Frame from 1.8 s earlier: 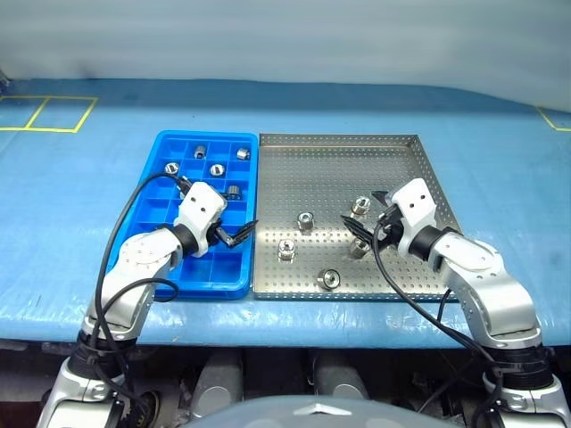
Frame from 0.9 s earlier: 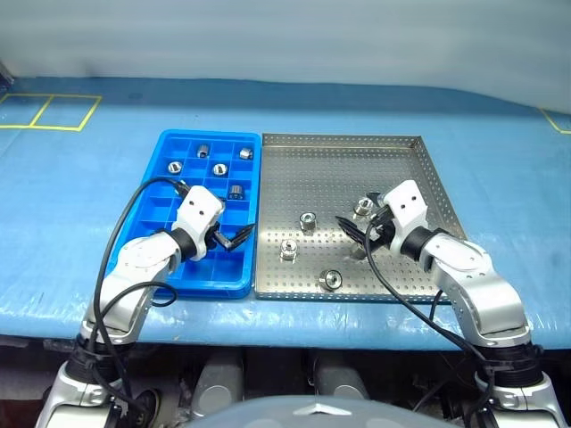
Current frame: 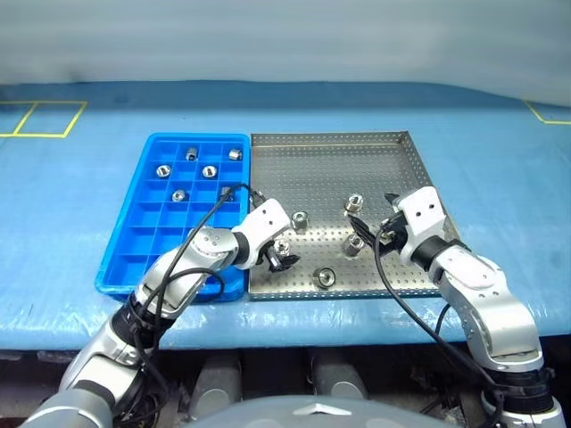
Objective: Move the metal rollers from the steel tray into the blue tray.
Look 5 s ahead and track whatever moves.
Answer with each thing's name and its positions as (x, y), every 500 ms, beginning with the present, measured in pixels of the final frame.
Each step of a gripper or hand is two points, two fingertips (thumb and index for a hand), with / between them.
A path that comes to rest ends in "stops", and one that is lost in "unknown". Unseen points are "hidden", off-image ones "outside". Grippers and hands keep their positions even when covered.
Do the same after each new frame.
metal roller: (282, 248) (280, 249) (273, 225) (265, 201) hidden hidden (144, 217) (141, 217) (138, 218) (138, 218) hidden
metal roller: (300, 220) (297, 220) (297, 220) (296, 220) (302, 221) (308, 221) (302, 220) (294, 219) (291, 219) (271, 186) (188, 197)
left gripper: (300, 258)/(280, 228) (294, 262)/(281, 237) (286, 234)/(272, 213) (278, 206)/(262, 189) (217, 203)/(199, 192) (166, 205)/(146, 200) (256, 198)/(226, 189) (308, 209)/(280, 202) (301, 215)/(284, 212) (287, 180)/(269, 177) (208, 198)/(189, 187)
right gripper: (348, 215)/(385, 194) (352, 210)/(390, 191) (348, 215)/(384, 195) (343, 220)/(378, 200) (325, 225)/(357, 201) (313, 227)/(342, 201) (327, 226)/(360, 201) (334, 222)/(370, 200) (335, 222)/(373, 200) (329, 221)/(365, 198) (298, 227)/(330, 201)

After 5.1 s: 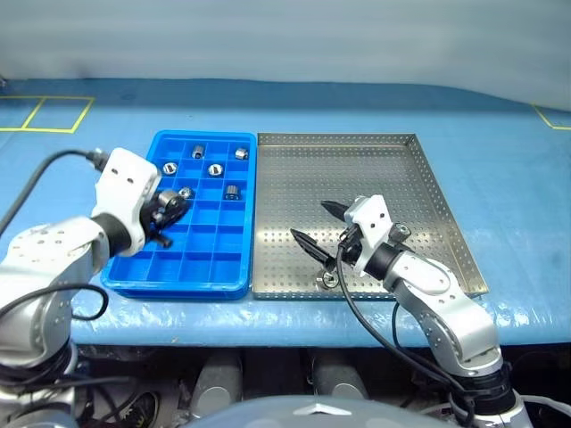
metal roller: hidden (157, 208) hidden (134, 218) (123, 225) (119, 227) (120, 227) (120, 226) (128, 222) (136, 217) (139, 216)
metal roller: (169, 202) (138, 251) hidden (118, 282) (108, 290) (105, 293) (106, 292) (106, 292) (114, 286) (120, 280) (122, 278)
metal roller: (328, 279) (331, 280) (331, 280) (320, 276) (310, 273) (305, 268) (302, 263) (300, 257) (308, 257) (314, 257) (299, 223)
metal roller: hidden hidden (359, 249) (346, 242) (335, 238) (331, 237) (332, 237) (333, 237) (338, 239) (343, 242) (345, 243)
metal roller: (360, 204) (363, 205) (363, 207) (347, 201) (334, 197) (330, 196) (331, 196) (331, 196) hidden hidden (347, 201)
metal roller: (399, 233) (401, 234) (403, 235) (386, 227) (373, 220) (370, 219) (370, 219) (370, 219) hidden hidden hidden
left gripper: (188, 204)/(170, 192) (155, 252)/(137, 241) (220, 208)/(195, 196) (310, 247)/(294, 225) (327, 275)/(314, 251) (318, 268)/(304, 246) (312, 249)/(297, 230) (307, 230)/(289, 214) (295, 215)/(276, 201) (288, 215)/(269, 202) (287, 216)/(268, 202)
right gripper: (291, 229)/(321, 202) (292, 229)/(322, 202) (303, 221)/(335, 196) (347, 221)/(387, 197) (359, 223)/(402, 201) (356, 221)/(400, 201) (352, 219)/(395, 198) (348, 216)/(390, 195) (339, 219)/(379, 199) (333, 223)/(370, 203) (333, 226)/(369, 203)
human hand: outside outside outside (427, 141)/(426, 150) (358, 215)/(343, 209) (353, 221)/(341, 219) (381, 194)/(376, 195) (410, 166)/(411, 170) (403, 211)/(392, 213) (348, 246)/(326, 246) (306, 226)/(288, 221)

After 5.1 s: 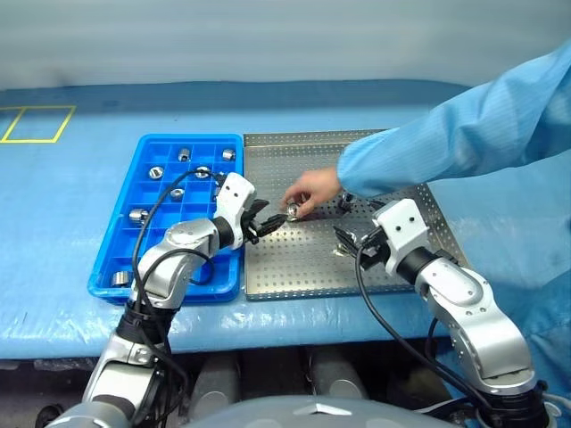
metal roller: (138, 216) (130, 221) (128, 223) (128, 223) (130, 221) (128, 220) hidden hidden hidden (141, 215) (141, 215)
metal roller: (121, 278) (115, 285) (113, 287) (113, 287) (115, 285) (113, 285) hidden hidden hidden (124, 276) (124, 276)
metal roller: (294, 211) (285, 212) (283, 212) (289, 216) (284, 208) (245, 211) (201, 225) (178, 234) (171, 237) (165, 241) (165, 241)
metal roller: (345, 243) (339, 241) (337, 240) (337, 240) (339, 240) (339, 240) hidden hidden hidden (352, 244) (361, 248)
metal roller: (347, 201) (340, 199) (338, 198) (338, 198) (340, 199) (345, 200) (357, 204) (361, 205) (356, 203) (350, 202) (350, 202)
metal roller: hidden (379, 222) (377, 221) (377, 221) hidden hidden (401, 235) (401, 235) hidden hidden hidden
left gripper: (287, 216)/(269, 202) (290, 209)/(270, 197) (298, 223)/(277, 203) (299, 223)/(284, 207) (293, 217)/(276, 200) (254, 220)/(235, 203) (212, 233)/(192, 217) (217, 236)/(191, 219) (266, 240)/(242, 218) (298, 243)/(275, 219) (297, 245)/(274, 221)
right gripper: (334, 226)/(369, 202) (337, 230)/(375, 208) (338, 229)/(376, 206) (335, 231)/(371, 208) (329, 232)/(364, 208) (311, 234)/(344, 209) (296, 245)/(324, 217) (302, 248)/(327, 223) (327, 244)/(348, 228) (342, 245)/(362, 233) (352, 246)/(369, 234)
human hand: (299, 215)/(284, 208) (481, 210)/(475, 212) (531, 272)/(534, 277) (530, 272)/(534, 278) (529, 272)/(535, 281) (532, 278)/(539, 288) (545, 293)/(554, 304) (525, 276)/(532, 287) (461, 221)/(463, 228) (370, 215)/(352, 210) (349, 198)/(339, 205)

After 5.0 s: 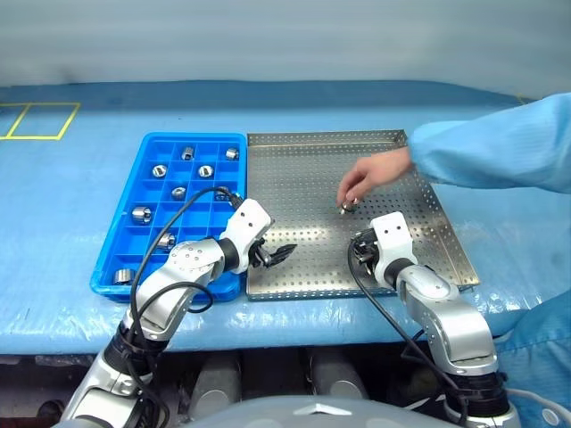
metal roller: (141, 215) (140, 215) (146, 211) (156, 207) (163, 204) (164, 204) (152, 209) stops
metal roller: (124, 276) (123, 276) (128, 273) (137, 267) (142, 263) (143, 262) (132, 269) (128, 273) (128, 273) hidden hidden
metal roller: (165, 241) (164, 241) hidden hidden (185, 230) hidden (174, 235) stops
metal roller: (361, 248) (359, 244) (300, 222) (236, 208) (216, 205) (219, 209) hidden (201, 216) (203, 215) hidden hidden
metal roller: (350, 202) (350, 202) (355, 204) (365, 207) (372, 210) hidden hidden (353, 201) (324, 197) (310, 251) (311, 250)
left gripper: (297, 245)/(274, 221) (290, 238)/(267, 215) (254, 243)/(230, 222) (223, 254)/(198, 235) (225, 253)/(201, 233) (244, 238)/(218, 219) (264, 233)/(238, 215) (274, 234)/(250, 215) (269, 234)/(246, 215) (257, 229)/(231, 210) (261, 241)/(236, 218)
right gripper: (352, 246)/(369, 234) (348, 243)/(367, 230) (288, 223)/(306, 212) (226, 213)/(242, 200) (225, 200)/(242, 187) (277, 179)/(298, 169) (335, 194)/(357, 183) (346, 208)/(366, 197) (346, 208)/(366, 195) (333, 213)/(355, 198) (301, 233)/(324, 219)
human hand: (349, 198)/(339, 205) (451, 222)/(448, 218) (511, 265)/(500, 260) (530, 292)/(519, 282) (540, 306)/(530, 294) (541, 306)/(531, 294) (468, 232)/(462, 235) (367, 181)/(358, 177) (325, 194)/(310, 187) (343, 200)/(328, 199) (503, 224)/(497, 220)

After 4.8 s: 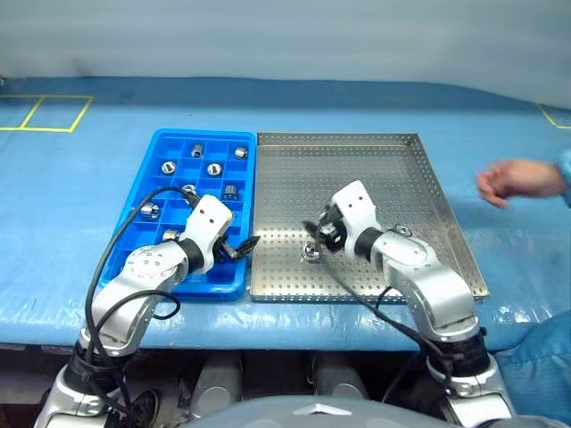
metal roller: (149, 210) (151, 210) (151, 209) (152, 209) (154, 208) hidden (140, 215) (137, 216) (134, 217) hidden hidden
metal roller: hidden hidden hidden hidden hidden hidden hidden (118, 280) hidden (132, 271) hidden
metal roller: hidden hidden hidden hidden (210, 211) (215, 210) (198, 215) (196, 216) (193, 217) (204, 213) (208, 211)
metal roller: (310, 251) (312, 249) (271, 250) (229, 251) (196, 253) (203, 267) (187, 276) (185, 279) (183, 280) (193, 274) (196, 271)
metal roller: (401, 233) (400, 235) (401, 235) (402, 236) (404, 237) (409, 240) hidden (385, 229) (375, 219) (254, 229) (227, 236)
left gripper: (260, 237)/(233, 217) (262, 247)/(240, 219) (236, 242)/(210, 216) (209, 236)/(181, 214) (188, 232)/(159, 212) (207, 221)/(177, 201) (295, 240)/(272, 215) (299, 242)/(278, 216) (288, 240)/(268, 215) (225, 230)/(199, 209) (219, 230)/(193, 211)
right gripper: (302, 222)/(327, 209) (298, 251)/(319, 235) (259, 255)/(279, 238) (221, 259)/(238, 240) (190, 263)/(206, 242) (199, 238)/(222, 222) (362, 206)/(384, 192) (368, 222)/(390, 212) (362, 221)/(384, 211) (242, 236)/(263, 220) (219, 239)/(241, 220)
human hand: (486, 191)/(484, 197) (529, 275)/(515, 253) (529, 276)/(516, 255) (528, 277)/(517, 256) (529, 280)/(519, 258) (534, 284)/(524, 262) (514, 264)/(504, 243) (510, 259)/(500, 240) (506, 256)/(496, 237) (392, 190)/(384, 189) (211, 208)/(204, 204)

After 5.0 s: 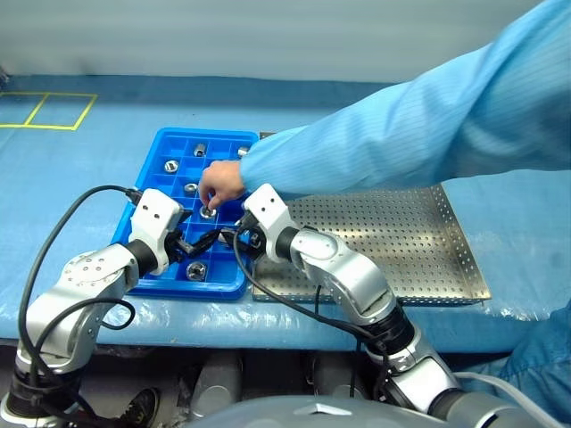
metal roller: hidden hidden (151, 209) (145, 212) (142, 214) (140, 215) (150, 210) (161, 204) (164, 202) hidden hidden
metal roller: (208, 211) hidden hidden (348, 236) (351, 240) (310, 207) (250, 199) (221, 207) (220, 211) (217, 212) (214, 210)
metal roller: (227, 236) (229, 242) (232, 242) hidden hidden (222, 243) (230, 241) (239, 239) (241, 239) (238, 239) (236, 240)
left gripper: (219, 230)/(193, 211) (230, 226)/(203, 207) (234, 229)/(208, 209) (264, 233)/(241, 211) (270, 235)/(245, 213) (243, 230)/(217, 208) (212, 233)/(183, 214) (201, 237)/(171, 220) (209, 234)/(179, 218) (214, 231)/(186, 214) (220, 230)/(191, 212)
right gripper: (219, 239)/(241, 220) (235, 224)/(257, 210) (246, 224)/(268, 210) (313, 226)/(337, 213) (335, 239)/(357, 225) (296, 210)/(318, 198) (237, 205)/(257, 191) (210, 207)/(229, 191) (213, 200)/(231, 181) (233, 196)/(255, 182) (263, 203)/(286, 191)
human hand: (211, 208)/(204, 204) (299, 179)/(294, 173) (523, 280)/(516, 279) (531, 294)/(528, 286) (530, 295)/(527, 285) (524, 292)/(521, 283) (429, 211)/(424, 211) (252, 171)/(245, 174) (172, 195)/(158, 191) (285, 180)/(276, 177) (441, 234)/(432, 232)

